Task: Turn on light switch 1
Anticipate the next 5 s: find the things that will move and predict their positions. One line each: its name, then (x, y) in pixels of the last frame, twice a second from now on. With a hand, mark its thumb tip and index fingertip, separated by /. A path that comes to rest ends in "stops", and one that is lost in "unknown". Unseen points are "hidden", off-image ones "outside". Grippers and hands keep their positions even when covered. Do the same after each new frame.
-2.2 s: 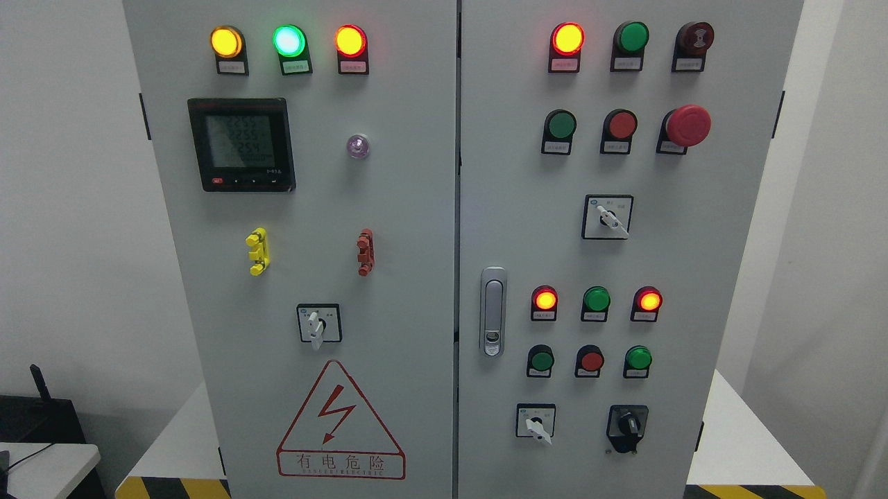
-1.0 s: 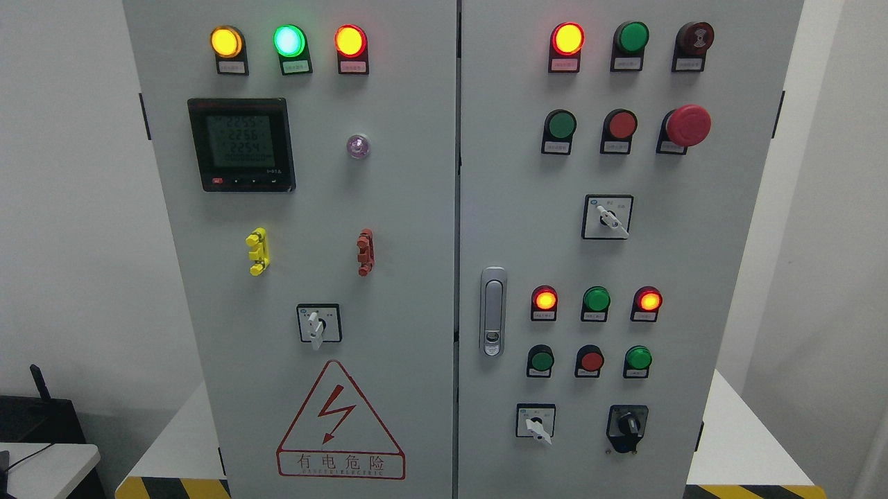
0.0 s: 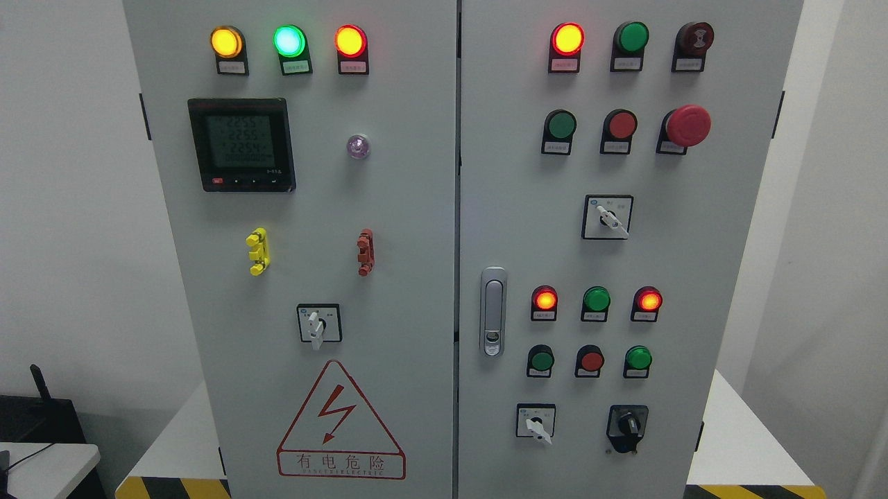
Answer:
grey robot hand: outside outside outside outside outside outside outside (280, 429)/(268, 432) (304, 394)/(291, 400) (316, 369)/(302, 375) (320, 355)/(303, 360)

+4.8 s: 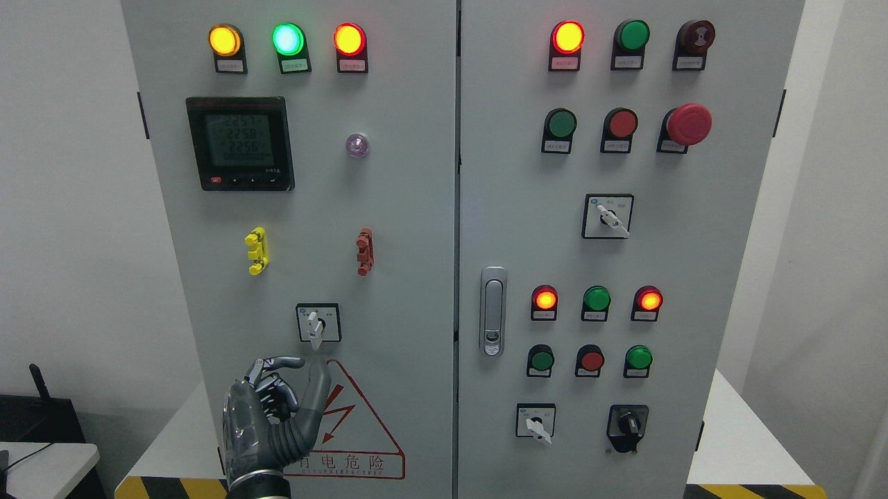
grey robot hand: (319, 358)/(302, 363) (323, 350)/(304, 354) (325, 342)/(304, 345) (326, 332)/(306, 339) (325, 328)/(307, 338) (325, 327)/(308, 338) (326, 327)/(310, 340) (325, 325)/(310, 340) (324, 322)/(311, 340) stops

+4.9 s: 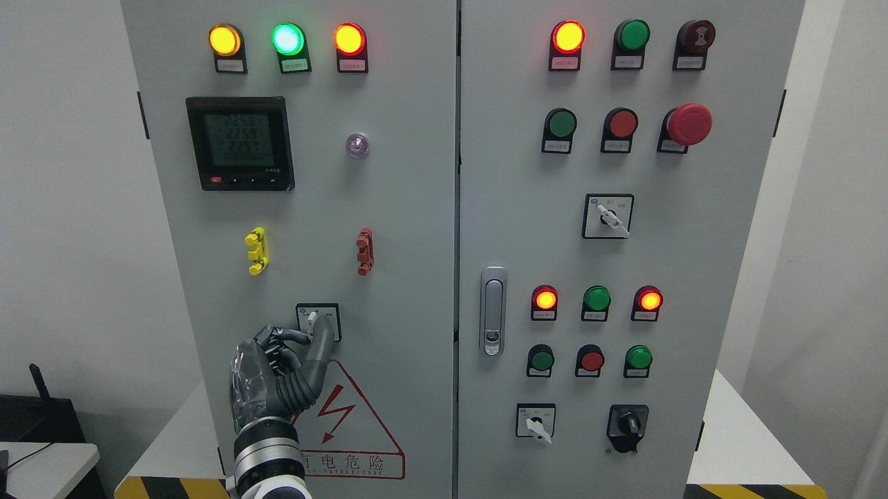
grey robot hand: (323, 317)/(311, 340) (323, 317)/(311, 340) (323, 317)/(311, 340) (322, 317)/(310, 340) (317, 316)/(308, 338) (311, 317)/(304, 334) (313, 316)/(305, 335) (318, 315)/(307, 337) (320, 318)/(308, 341) (320, 334)/(308, 355) (296, 413)/(283, 421)

